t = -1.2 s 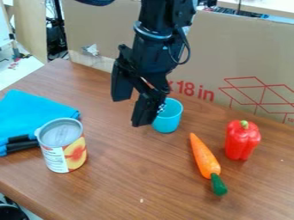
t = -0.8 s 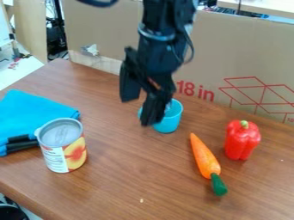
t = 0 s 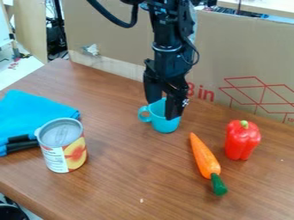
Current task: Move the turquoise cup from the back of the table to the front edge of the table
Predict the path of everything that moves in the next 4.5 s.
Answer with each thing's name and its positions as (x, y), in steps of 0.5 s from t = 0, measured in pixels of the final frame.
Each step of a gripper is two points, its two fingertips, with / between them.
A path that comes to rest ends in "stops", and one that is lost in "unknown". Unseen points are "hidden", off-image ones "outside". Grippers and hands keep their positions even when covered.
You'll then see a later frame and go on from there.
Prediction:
turquoise cup: (163, 115) (163, 115) (163, 115) (160, 115) (156, 122) (153, 140) (150, 157) (150, 182) (160, 202) (156, 213)
black robot gripper: (155, 102)/(173, 118) (159, 106)/(176, 123) (161, 113)/(178, 129) (161, 119)/(172, 130) (160, 129)/(165, 134) (159, 147)/(165, 152) (159, 165)/(164, 170) (159, 191)/(164, 197) (165, 213)/(171, 216) outside

